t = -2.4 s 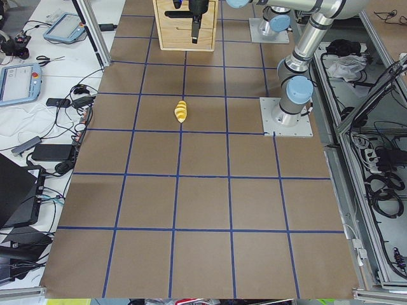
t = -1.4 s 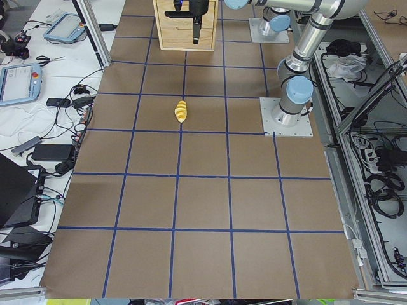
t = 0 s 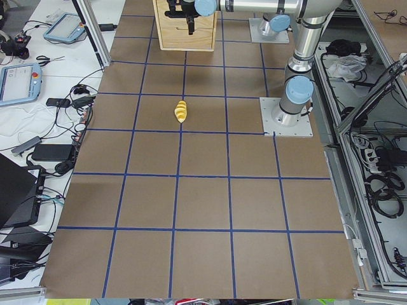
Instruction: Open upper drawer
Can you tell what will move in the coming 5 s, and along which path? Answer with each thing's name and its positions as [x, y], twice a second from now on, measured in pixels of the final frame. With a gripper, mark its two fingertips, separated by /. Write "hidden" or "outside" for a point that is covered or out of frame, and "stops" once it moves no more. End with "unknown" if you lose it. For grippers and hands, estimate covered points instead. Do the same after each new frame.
black gripper: [191, 34]/[191, 30] [188, 33]/[188, 29] [186, 31]/[186, 27] [184, 30]/[184, 26] [184, 31]/[184, 27] [184, 32]/[184, 28] [183, 33]/[183, 29] [183, 33]/[183, 30] [182, 34]/[182, 30] stops

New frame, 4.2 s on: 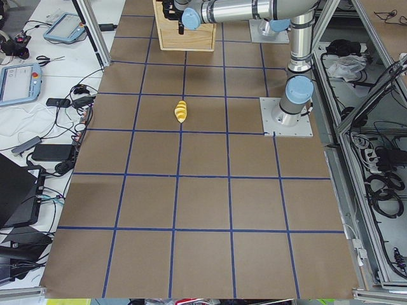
wooden upper drawer with black handle: [184, 13] [184, 14] [184, 15] [184, 16] [184, 18] [184, 20] [184, 21] [184, 22] [184, 24] [184, 26] [184, 27]
black gripper: [181, 34]/[181, 30] [182, 36]/[182, 32] [182, 37]/[182, 34] [182, 40]/[182, 36] [182, 42]/[182, 38] [180, 44]/[181, 40] [179, 45]/[180, 41] [179, 47]/[179, 43] [178, 49]/[178, 45] stops

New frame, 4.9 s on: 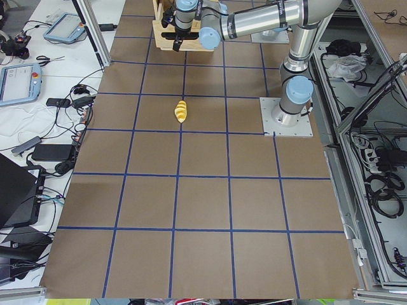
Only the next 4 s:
black gripper: [176, 51]/[176, 47] [178, 49]/[178, 45] [180, 47]/[180, 43] [183, 44]/[183, 41] [185, 43]/[185, 39] [186, 41]/[186, 37] [188, 39]/[188, 35] [190, 41]/[190, 37] [191, 42]/[191, 38]

